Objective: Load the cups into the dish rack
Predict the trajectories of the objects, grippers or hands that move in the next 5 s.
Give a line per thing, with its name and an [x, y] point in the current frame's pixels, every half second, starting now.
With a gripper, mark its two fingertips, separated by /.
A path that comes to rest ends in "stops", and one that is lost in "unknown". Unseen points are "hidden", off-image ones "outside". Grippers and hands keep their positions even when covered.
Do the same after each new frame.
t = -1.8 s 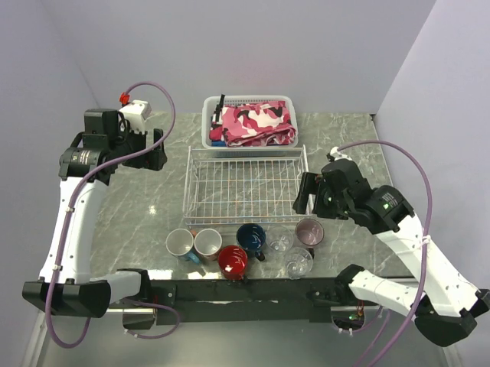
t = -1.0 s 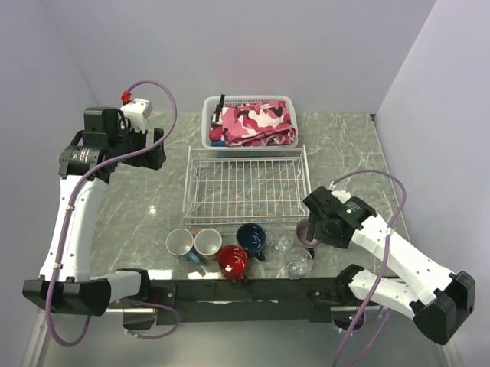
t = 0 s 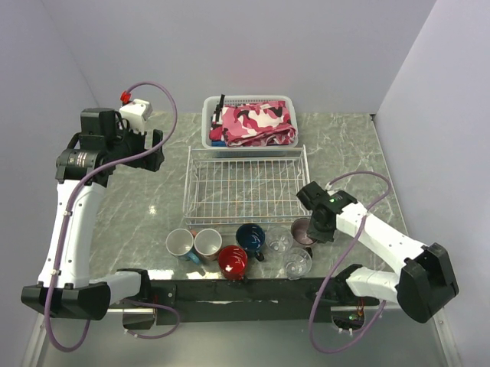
mauve mug: [304, 232] [307, 225] [281, 185] [227, 102] [207, 99] [204, 97] [203, 91] [207, 87] [193, 79] [219, 84] [271, 150]
robot's left gripper: [135, 149]/[163, 157] [136, 148]/[164, 157] [149, 125]/[175, 133] [178, 115]/[193, 118] [194, 125]/[202, 123] [207, 121]/[213, 119] [214, 120]/[217, 117] [218, 109]/[218, 108] [211, 114]/[211, 113] [222, 104]/[224, 105] [261, 164]/[263, 166]
robot's right gripper: [318, 241]/[318, 241] [326, 231]/[326, 232] [292, 183]/[292, 184] [234, 111]/[234, 111] [212, 109]/[212, 110] [206, 108]/[206, 108] [204, 104]/[204, 105] [206, 100]/[206, 101] [213, 110]/[214, 121] [269, 136]/[279, 148] [320, 139]/[336, 150]

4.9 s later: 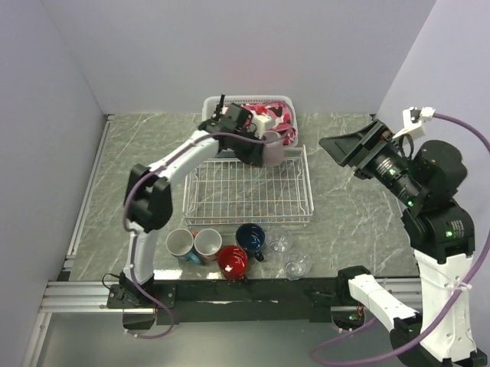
mauve mug: [269, 149] [283, 159] [289, 167] stops
dark blue mug: [251, 239] [251, 239] [251, 239] [251, 239] [251, 239] [251, 239] [251, 239] [251, 239] [250, 240] [249, 239] [239, 201]
robot's left gripper: [259, 163]/[261, 164] [279, 170]/[281, 172] [272, 179]/[274, 181] [272, 175]/[279, 185] [264, 144]/[277, 162] [190, 124]/[209, 137] [188, 133]/[207, 144] [189, 133]/[207, 145] [189, 132]/[207, 143] [189, 130]/[207, 142] [191, 123]/[211, 134]
robot's right gripper: [321, 137]/[336, 147] [323, 151]/[340, 164] [323, 153]/[339, 166] [322, 156]/[337, 169] [311, 183]/[327, 194] [270, 219]/[287, 219] [251, 225]/[266, 221] [255, 231]/[267, 226] [254, 240]/[264, 235] [261, 237]/[261, 237] [250, 199]/[251, 198]

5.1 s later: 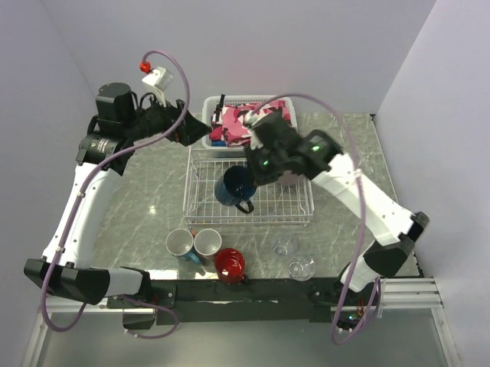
dark blue mug: [235, 187] [241, 125] [231, 101] [226, 97] [230, 92] [214, 91] [234, 121] [247, 159] [254, 165] [257, 166] [260, 167]
robot's left gripper: [192, 118]/[211, 128] [203, 119]/[207, 120] [221, 130]/[224, 130] [232, 124]/[240, 119] [234, 117]/[235, 116] [221, 117]/[221, 116] [222, 133]/[225, 134] [235, 174]/[237, 176] [243, 179]/[245, 181] [246, 176]/[248, 178] [245, 182]/[251, 187]
robot's right gripper: [250, 182]/[251, 182] [253, 126]/[254, 127] [236, 106]/[236, 107] [230, 106]/[230, 106] [229, 104]/[229, 105] [228, 114]/[231, 122] [276, 129]/[281, 139] [307, 136]/[311, 143] [310, 146]/[313, 154] stops

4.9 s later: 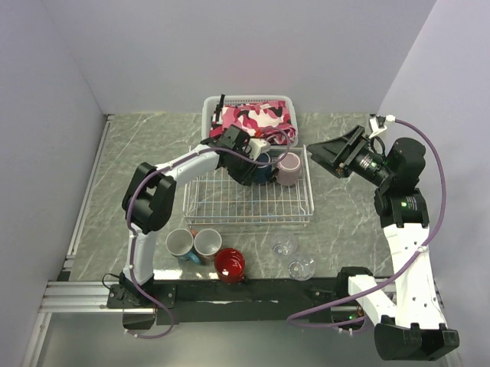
salmon patterned mug: [207, 244] [207, 244] [207, 244] [207, 244] [207, 244] [207, 244] [207, 245] [208, 219] [228, 194] [243, 176] [229, 152]
robot's left gripper: [246, 181]/[251, 185] [242, 167]/[256, 179] [181, 120]/[203, 133] [179, 140]/[200, 151] [175, 142]/[197, 153] [174, 143]/[196, 154] [169, 140]/[192, 151] [169, 134]/[193, 143] [177, 112]/[198, 121] [200, 152]/[209, 150] [195, 139]/[194, 141]
robot's right gripper: [309, 146]/[313, 154] [307, 152]/[313, 162] [249, 206]/[270, 205] [221, 226]/[240, 217] [211, 232]/[227, 223] [213, 241]/[226, 233] [217, 246]/[220, 243] [223, 225]/[225, 222] [248, 187]/[251, 186] [260, 172]/[263, 170] [244, 146]/[246, 146]

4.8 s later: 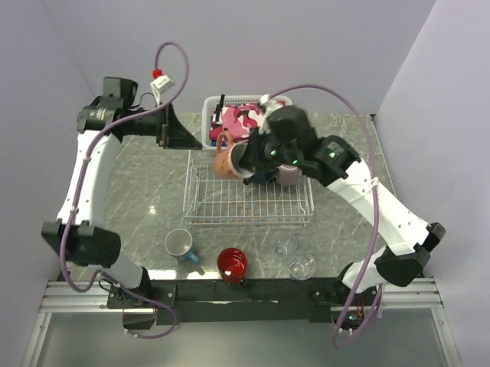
salmon patterned mug: [232, 160] [222, 137] [216, 125] [220, 133] [221, 137] [218, 133] [213, 133] [209, 132] [199, 131] [205, 143] [216, 159]
robot's left gripper: [199, 143]/[202, 145] [195, 132]/[194, 133] [194, 127]/[191, 129] [194, 127]/[190, 130] [203, 136]/[199, 138] [212, 136]/[209, 138] [218, 135]/[217, 137] [217, 134]/[215, 136] [203, 134]/[200, 132] [195, 128]/[207, 130] [206, 163]/[221, 172]
robot's right gripper: [241, 163]/[244, 162] [221, 133]/[222, 134] [215, 132]/[215, 133] [222, 148]/[222, 149] [221, 142]/[221, 144] [214, 142]/[214, 143] [209, 141]/[210, 143] [209, 141]/[209, 143] [217, 140]/[220, 150] [267, 149]/[272, 159] [286, 161]/[291, 171]

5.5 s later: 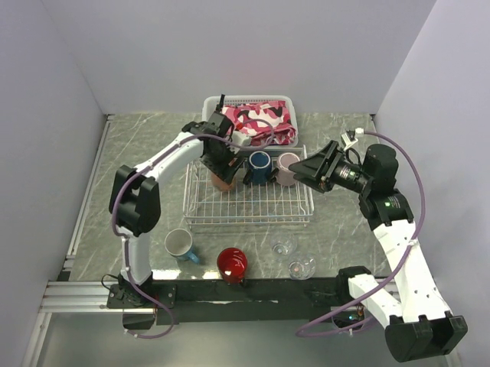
salmon patterned mug: [224, 174] [230, 168] [234, 170] stops
light blue floral mug: [180, 245] [180, 245] [180, 245] [180, 245] [180, 245] [180, 245] [180, 245] [180, 245] [182, 250] [199, 230] [242, 157]
robot's left gripper: [215, 171]/[229, 183] [223, 165]/[237, 177] [227, 166]/[241, 178] [218, 148]/[236, 163] [156, 122]/[180, 135] [148, 145]/[173, 158] [142, 148]/[169, 158] [141, 152]/[168, 162] [138, 154]/[166, 164] [133, 137]/[162, 146] [144, 111]/[170, 120]
robot's right gripper: [290, 166]/[294, 175] [290, 170]/[294, 179] [290, 171]/[294, 179] [290, 177]/[296, 186] [238, 198]/[255, 197] [195, 234]/[213, 222] [193, 244]/[209, 233] [183, 242]/[197, 232] [183, 246]/[189, 241] [197, 242]/[198, 241] [253, 151]/[254, 151]

